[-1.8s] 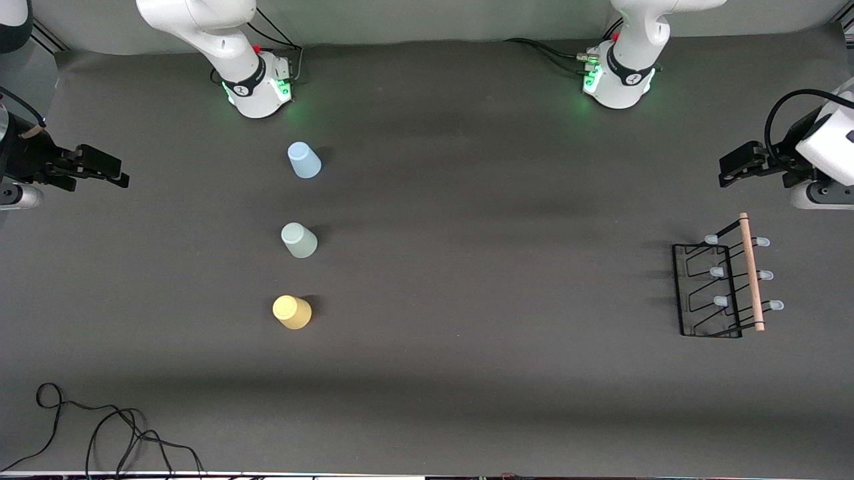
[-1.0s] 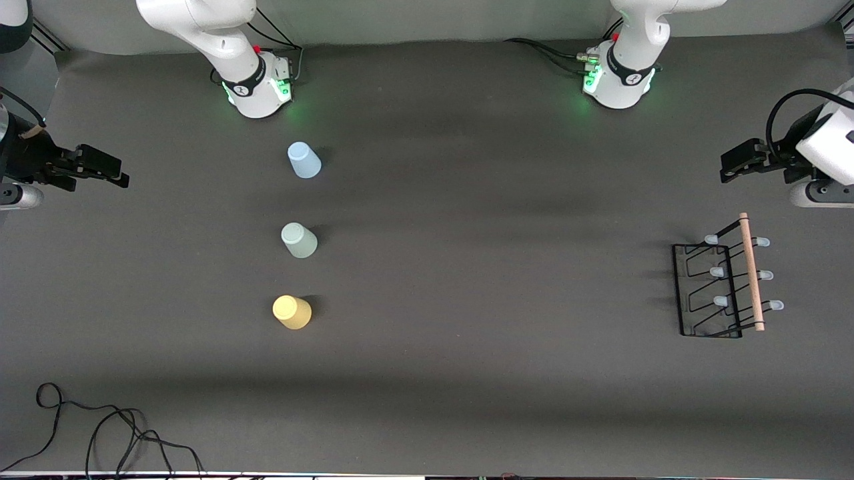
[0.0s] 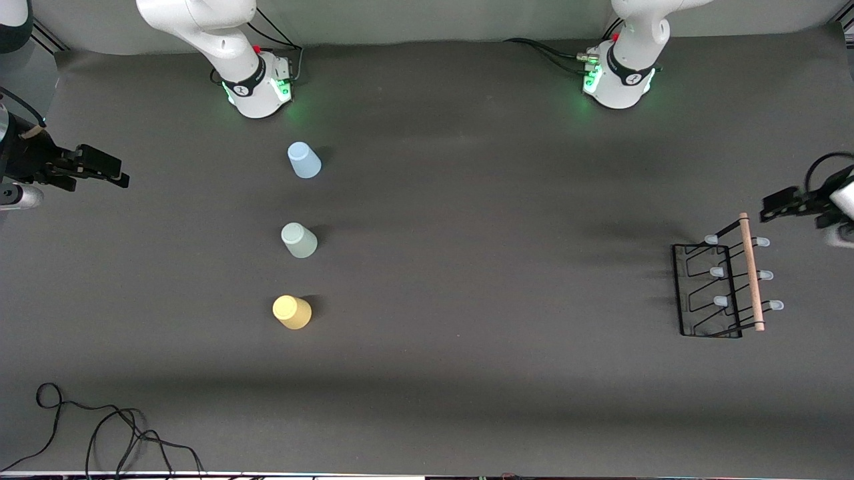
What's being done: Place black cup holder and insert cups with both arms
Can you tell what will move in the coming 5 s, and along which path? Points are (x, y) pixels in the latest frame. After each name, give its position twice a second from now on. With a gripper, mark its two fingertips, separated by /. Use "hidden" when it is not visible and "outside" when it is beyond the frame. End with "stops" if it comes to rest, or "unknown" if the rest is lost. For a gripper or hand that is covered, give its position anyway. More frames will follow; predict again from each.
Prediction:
black wire cup holder with wooden handle: (723, 281) (723, 281) (723, 281) (730, 280) (762, 264) (703, 245) (530, 231) (420, 219) (392, 228) (391, 236) (391, 236)
robot's left gripper: (765, 217)/(817, 223) (728, 248)/(772, 254) (727, 260)/(765, 264) (745, 265)/(753, 266) (817, 238)/(826, 239) (725, 228)/(734, 228) (529, 204)/(538, 203) (402, 175)/(410, 175) (382, 203)/(389, 203) (382, 214)/(389, 214) (386, 215)/(422, 216)
robot's right gripper: (77, 186)/(126, 183) (77, 186)/(126, 183) (77, 186)/(126, 183) (77, 186)/(126, 183) (77, 186)/(126, 183) (74, 186)/(123, 183) (72, 186)/(121, 183) (72, 186)/(120, 183) (72, 185)/(120, 183) (128, 187)/(176, 189) (201, 211)/(244, 217)

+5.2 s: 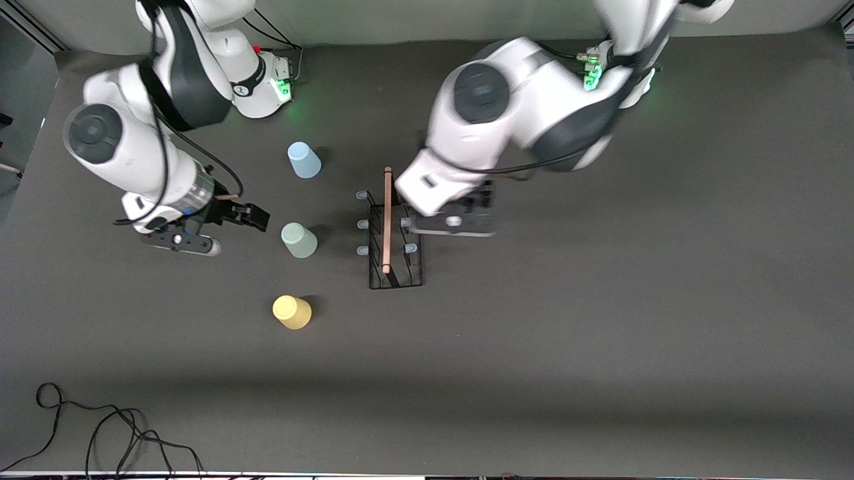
pale green cup: (299, 240) (299, 240) (299, 240) (299, 240) (300, 241) (296, 237) (322, 214) (347, 197) (358, 199) (363, 207) (364, 207)
robot's left gripper: (417, 207)/(464, 209) (573, 189)/(624, 196) (705, 189)/(759, 197) (735, 188)/(793, 192) (733, 187)/(791, 192) (737, 189)/(795, 190) (734, 189)/(793, 190) (735, 189)/(793, 190) (729, 188)/(788, 190) stops
robot's right gripper: (222, 221)/(263, 227) (253, 235)/(288, 240) (266, 232)/(298, 240) (278, 228)/(310, 235) (284, 230)/(307, 236) (283, 232)/(305, 237) (302, 200)/(327, 208) (337, 178)/(361, 187) (346, 183)/(370, 192) (340, 185)/(375, 200) (292, 222)/(330, 231)

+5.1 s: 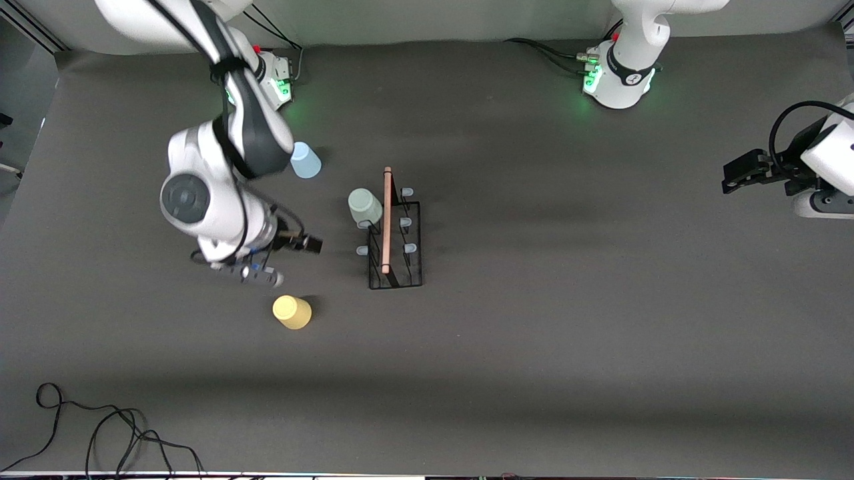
yellow cup: (292, 312) (293, 312) (293, 312) (310, 288) (331, 256) (351, 250) (361, 257) stops
robot's right gripper: (277, 242)/(314, 249) (264, 290)/(300, 295) (271, 307)/(306, 312) (275, 296)/(300, 298) (283, 248)/(310, 253) (338, 240)/(364, 250) (346, 247)/(372, 258) (301, 230)/(339, 245) (133, 187)/(182, 193) (78, 180)/(131, 180) (79, 191)/(132, 189)

